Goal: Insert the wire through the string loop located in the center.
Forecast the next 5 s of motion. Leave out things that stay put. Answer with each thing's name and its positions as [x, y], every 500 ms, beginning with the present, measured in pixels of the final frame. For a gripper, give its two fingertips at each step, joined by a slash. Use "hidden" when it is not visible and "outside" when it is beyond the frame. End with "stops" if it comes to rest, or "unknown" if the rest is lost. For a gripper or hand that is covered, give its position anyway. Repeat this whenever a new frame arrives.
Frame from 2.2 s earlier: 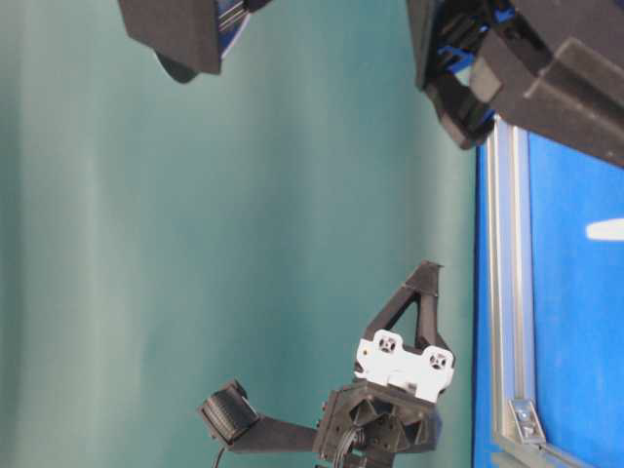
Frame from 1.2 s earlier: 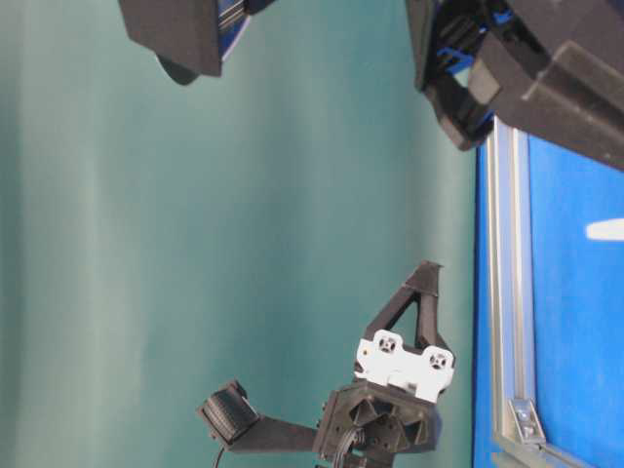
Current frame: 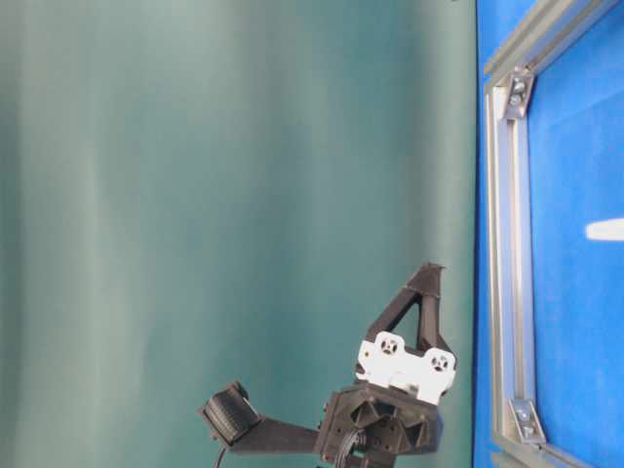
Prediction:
black USB wire: hidden [612, 146] [610, 148] [610, 148] [610, 148] [610, 148] [612, 176] [616, 249] [620, 297] [621, 302] [621, 302]
left gripper: [431, 264]/[438, 265] [432, 264]/[439, 265] [432, 264]/[439, 265] [432, 264]/[439, 265] [432, 264]/[439, 265] [432, 264]/[439, 265] [432, 264]/[439, 265] [433, 264]/[440, 266] [442, 265]/[449, 267] [462, 266]/[471, 268] [536, 282]/[547, 285]
right gripper: outside [602, 72]/[613, 70] [598, 75]/[609, 73] [598, 75]/[609, 73] [598, 75]/[609, 73] [598, 75]/[609, 73] [600, 102]/[612, 100] [606, 174]/[618, 171] [611, 222]/[622, 218] [612, 228]/[622, 224] [612, 228]/[622, 224]

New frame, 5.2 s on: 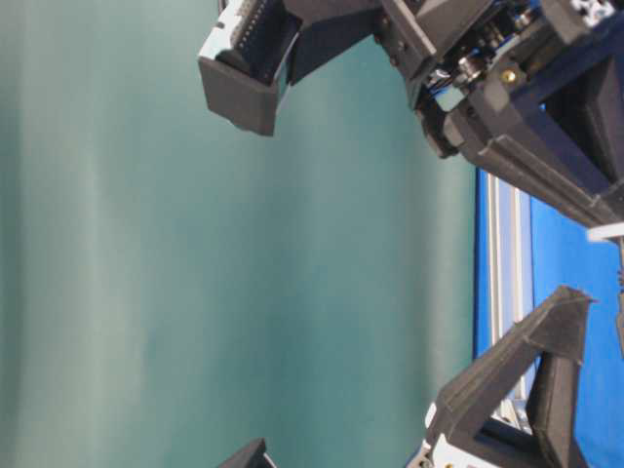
black USB wire: [621, 302] [621, 302] [621, 302] [621, 302] [621, 302] [622, 301] [622, 300] [622, 299] [620, 288] [616, 266] [618, 261]
left gripper: [570, 290]/[582, 293] [571, 292]/[583, 295] [584, 296]/[609, 306] [601, 300]/[622, 313] [615, 301]/[622, 314] [616, 301]/[622, 314] [616, 301]/[622, 314] [618, 304]/[622, 315] [622, 313]/[622, 318] [622, 310]/[622, 315] [622, 315]/[622, 320]
right gripper: [612, 228]/[622, 224] [612, 228]/[622, 224] [612, 228]/[622, 224] [612, 228]/[622, 224] [612, 228]/[622, 224] [613, 227]/[622, 223] [615, 225]/[622, 221] [615, 225]/[622, 222] [613, 226]/[622, 218] [612, 223]/[622, 199] [613, 221]/[622, 189]

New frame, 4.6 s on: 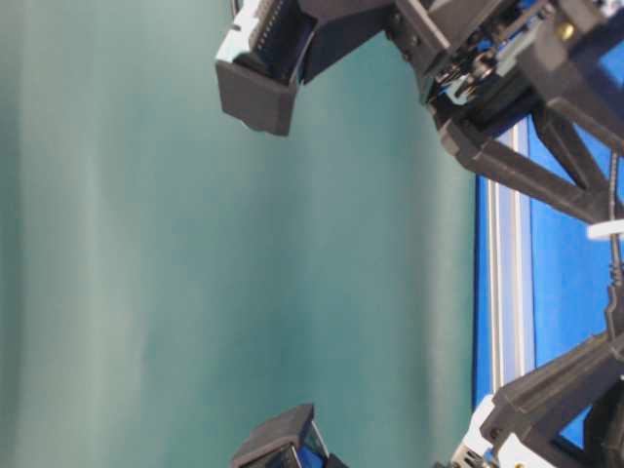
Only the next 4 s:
right gripper: [612, 222]/[622, 195] [613, 220]/[622, 187] [614, 220]/[622, 187] [618, 219]/[622, 183] [619, 219]/[622, 183] [616, 220]/[622, 184] [585, 222]/[615, 187] [507, 223]/[575, 195] [492, 224]/[557, 196]

